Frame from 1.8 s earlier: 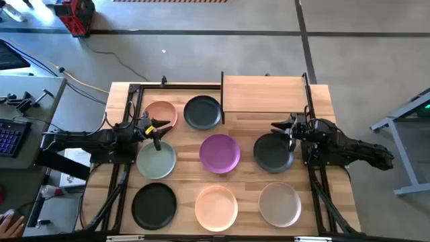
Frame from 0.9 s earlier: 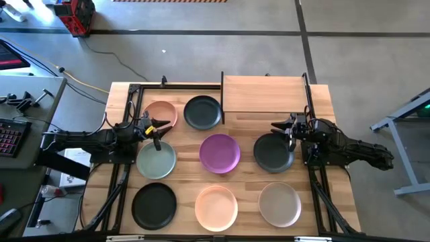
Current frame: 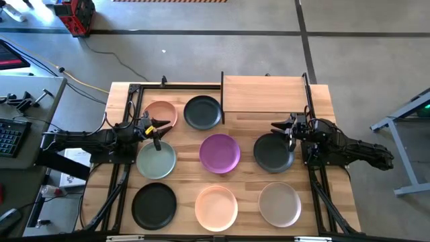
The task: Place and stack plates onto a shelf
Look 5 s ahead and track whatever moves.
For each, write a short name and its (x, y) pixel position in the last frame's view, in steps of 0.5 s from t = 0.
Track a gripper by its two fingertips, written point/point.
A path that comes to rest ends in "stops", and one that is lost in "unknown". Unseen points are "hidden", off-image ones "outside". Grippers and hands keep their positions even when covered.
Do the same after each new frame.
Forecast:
robot's left gripper: (171, 123)/(172, 127) (171, 123)/(172, 127) (170, 122)/(172, 126) (170, 120)/(171, 123) (165, 111)/(166, 113) (157, 102)/(159, 103) (143, 86)/(145, 88) (153, 80)/(155, 82) (160, 84)/(163, 86) (163, 87)/(166, 90) (164, 89)/(167, 91)
robot's right gripper: (271, 129)/(271, 125) (271, 129)/(271, 125) (271, 129)/(271, 125) (271, 129)/(271, 125) (271, 129)/(271, 125) (273, 125)/(272, 121) (295, 112)/(294, 106) (280, 108)/(280, 104) (258, 133)/(259, 130) (251, 154)/(254, 151) (253, 160)/(256, 157)

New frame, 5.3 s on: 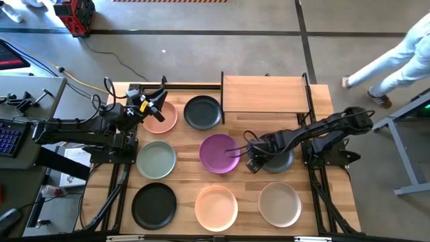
dark gray plate: (273, 153) (273, 153) (274, 151) (272, 150) (268, 150) (265, 146) (269, 112) (273, 96) (278, 82) (281, 82) (284, 90)
robot's right gripper: (254, 163)/(257, 159) (256, 165)/(260, 161) (258, 164)/(260, 163) (259, 162)/(259, 162) (255, 163)/(255, 163) (254, 157)/(254, 157) (259, 125)/(259, 125) (265, 103)/(265, 103) (269, 96)/(269, 96) (272, 96)/(272, 96) (277, 105)/(277, 105)

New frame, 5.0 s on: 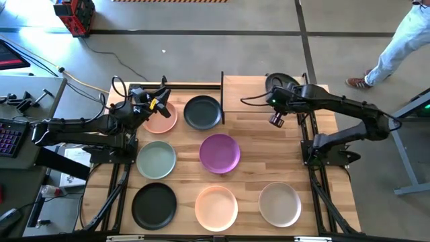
robot's left gripper: (167, 87)/(170, 89) (167, 87)/(170, 89) (167, 88)/(171, 90) (167, 88)/(171, 90) (170, 90)/(173, 93) (180, 89)/(184, 92) (196, 108)/(198, 113) (202, 121)/(202, 126) (201, 127)/(201, 131) (199, 127)/(199, 131) (198, 124)/(198, 129)
robot's right gripper: (277, 106)/(277, 106) (278, 107)/(278, 107) (278, 107)/(278, 107) (277, 108)/(278, 107) (275, 105)/(278, 101) (270, 88)/(273, 85) stops

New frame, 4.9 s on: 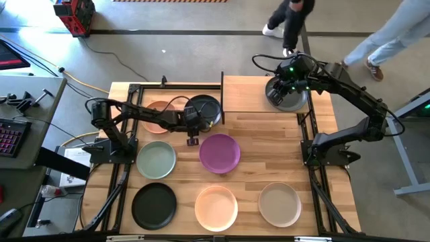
dark teal plate: (202, 112) (201, 110) (200, 110) (197, 106) (191, 93) (196, 82) (203, 71) (207, 71) (209, 75) (213, 78) (217, 82)
robot's left gripper: (198, 125)/(199, 129) (198, 125)/(198, 129) (199, 128)/(199, 128) (198, 123)/(198, 123) (193, 112)/(193, 112) (188, 101)/(188, 101) (197, 93)/(197, 93) (199, 92)/(199, 92) (201, 95)/(201, 95) (205, 100)/(205, 100) (209, 102)/(209, 102)
robot's right gripper: (271, 87)/(274, 84) (271, 87)/(274, 84) (271, 87)/(275, 84) (271, 88)/(275, 84) (271, 88)/(276, 84) (268, 85)/(274, 81) (262, 77)/(268, 72) (252, 66)/(257, 61) (237, 78)/(242, 74) stops

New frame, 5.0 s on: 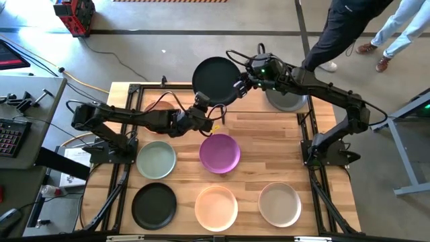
dark teal plate: (217, 82) (216, 83) (218, 84) (239, 76) (262, 80) (279, 90) (288, 90) stops
robot's left gripper: (210, 102)/(210, 102) (210, 102)/(210, 102) (211, 102)/(211, 106) (211, 107)/(212, 111) (208, 104)/(210, 108) (199, 97)/(200, 101) (197, 92)/(198, 96) stops
robot's right gripper: (237, 77)/(240, 75) (238, 77)/(238, 77) (239, 77)/(239, 77) (259, 67)/(259, 67) (286, 72)/(286, 72) (305, 90)/(305, 90) (307, 98)/(307, 98) (304, 101)/(304, 101) stops

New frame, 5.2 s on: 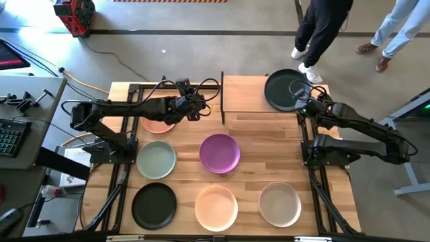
robot's right gripper: (300, 103)/(300, 103) (301, 102)/(301, 102) (299, 103)/(299, 103) (300, 101)/(300, 101) (300, 103)/(300, 103) (301, 103)/(301, 103) (301, 103)/(301, 103) (300, 101)/(302, 103) (298, 98)/(300, 101) (298, 101)/(301, 104) (286, 104)/(289, 106)

